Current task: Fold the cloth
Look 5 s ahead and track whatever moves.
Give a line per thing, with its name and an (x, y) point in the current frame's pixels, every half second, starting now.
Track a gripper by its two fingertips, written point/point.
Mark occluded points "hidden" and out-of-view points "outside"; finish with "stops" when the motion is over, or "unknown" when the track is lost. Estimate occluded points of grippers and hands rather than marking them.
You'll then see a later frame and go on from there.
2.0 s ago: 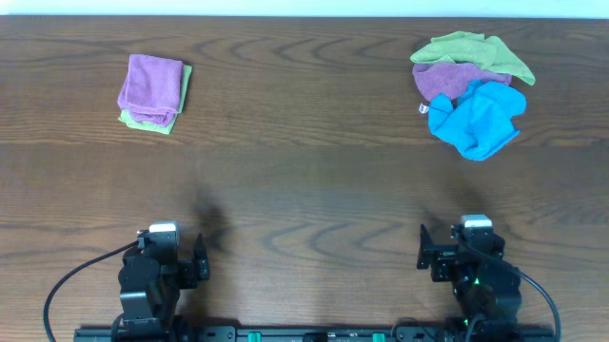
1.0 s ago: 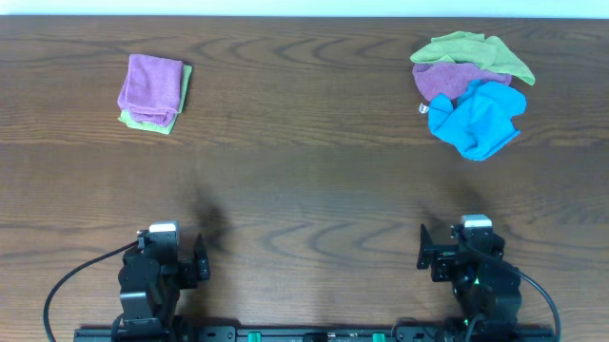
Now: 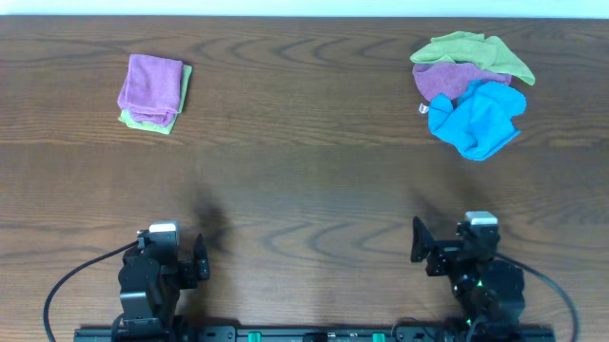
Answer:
blue cloth: (478, 118) (478, 118) (478, 118) (478, 118) (477, 118) (473, 118) (457, 117) (350, 93) (269, 261) (269, 261) (274, 251)
robot's right gripper: (416, 218)/(462, 218) (423, 187)/(457, 193) (410, 134)/(446, 149) (450, 106)/(488, 130) (465, 107)/(505, 129) (469, 123)/(500, 140) (452, 127)/(452, 127) (410, 78)/(427, 61) (393, 140)/(418, 147) (305, 199)/(305, 199) (275, 232)/(275, 232)

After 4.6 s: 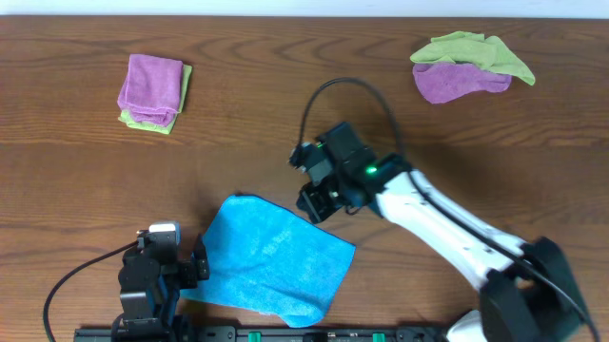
blue cloth: (269, 261) (275, 249) (281, 236) (298, 215) (319, 194) stops
robot's left gripper: (152, 239)/(199, 237) (152, 239)/(199, 237) (152, 239)/(199, 237) (152, 239)/(199, 237) (152, 239)/(199, 237) (152, 239)/(199, 237) (145, 239)/(193, 236) (208, 235)/(238, 230) (219, 225)/(241, 216) (229, 214)/(250, 201) (248, 159)/(265, 152)
robot's right gripper: (297, 208)/(297, 208) (269, 232)/(269, 232) (272, 228)/(272, 228) (344, 162)/(344, 162) (358, 163)/(358, 163) (400, 140)/(400, 140) (449, 235)/(449, 235) (455, 257)/(455, 257) stops

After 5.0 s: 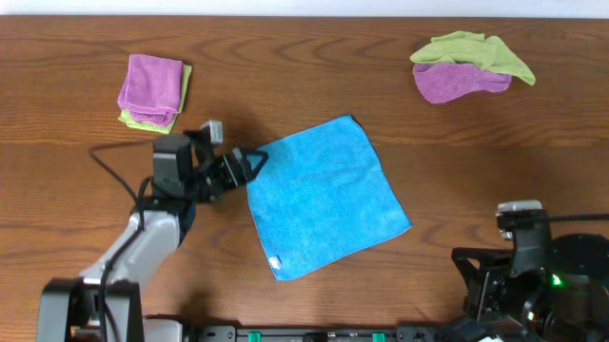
blue cloth: (323, 196) (323, 196) (323, 196) (323, 196) (323, 196) (323, 188) (319, 181) stops
robot's left gripper: (248, 159)/(265, 152) (242, 150)/(243, 150) (243, 148)/(244, 148) (243, 160)/(244, 160) (253, 165)/(253, 165) (257, 149)/(258, 149) (263, 130)/(264, 130) (256, 135)/(257, 136) (230, 130)/(241, 130) (240, 164)/(256, 159) (253, 174)/(266, 167)

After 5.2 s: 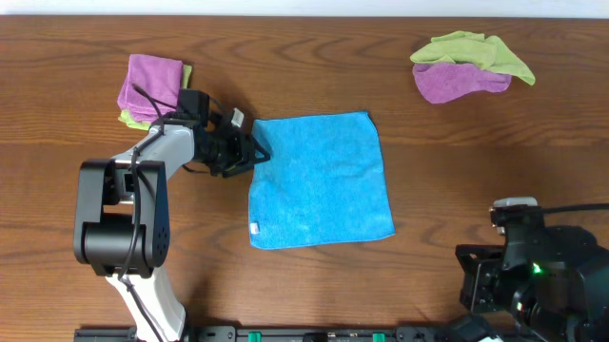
robot's left gripper: (253, 164)/(268, 156) (246, 143)/(266, 134) (244, 130)/(266, 121) (255, 119)/(274, 111) (266, 137)/(281, 129) (240, 146)/(251, 136) (250, 162)/(262, 151) (264, 158)/(271, 150) (261, 129)/(268, 121) (238, 144)/(251, 139) (243, 170)/(244, 170)
robot's right gripper: (458, 250)/(458, 250) (457, 245)/(457, 245) (456, 243)/(456, 243) (455, 240)/(455, 240) (451, 242)/(451, 242) (448, 241)/(448, 241) (444, 243)/(444, 243) (442, 245)/(442, 245) (442, 245)/(442, 245) (443, 245)/(443, 245) (436, 222)/(436, 222)

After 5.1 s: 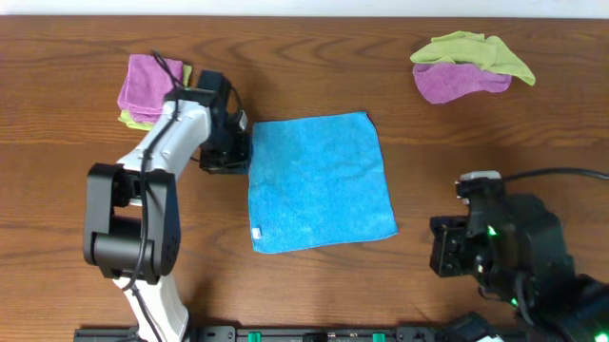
blue cloth: (320, 181) (320, 181) (320, 181) (320, 181) (333, 186) (327, 185) (326, 185) (325, 185) (325, 185) (325, 185) (332, 187)
robot's left gripper: (244, 170)/(245, 170) (251, 148)/(252, 148) (259, 150)/(259, 150) (268, 157)/(268, 157) (303, 169)/(304, 169) (297, 146)/(298, 146) (283, 127)/(284, 127) (265, 136)/(266, 137) (259, 143)/(260, 143) (267, 148)/(267, 148) (288, 160)/(289, 160)

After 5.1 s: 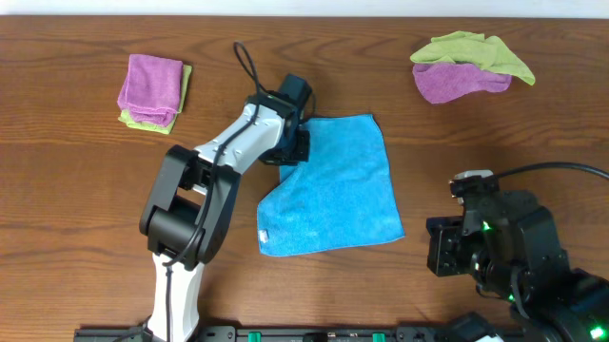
blue cloth: (333, 187) (333, 187) (327, 186) (304, 177) (290, 173) stops
robot's left gripper: (293, 162)/(294, 162) (286, 155)/(300, 156) (269, 147)/(293, 151) (239, 138)/(261, 139) (218, 138)/(248, 140) (228, 113)/(252, 113) (181, 168)/(206, 166) (210, 239)/(234, 235) (219, 247)/(240, 242) (233, 234)/(246, 230) (242, 241)/(243, 241)
robot's right gripper: (429, 223)/(429, 223) (428, 224)/(428, 224) (427, 224)/(427, 224) (427, 224)/(427, 224) (426, 221)/(426, 221) (409, 198)/(409, 198) (396, 186)/(406, 188) (378, 194)/(387, 196) (369, 198)/(378, 199) (369, 197)/(376, 197) (372, 201)/(379, 202)

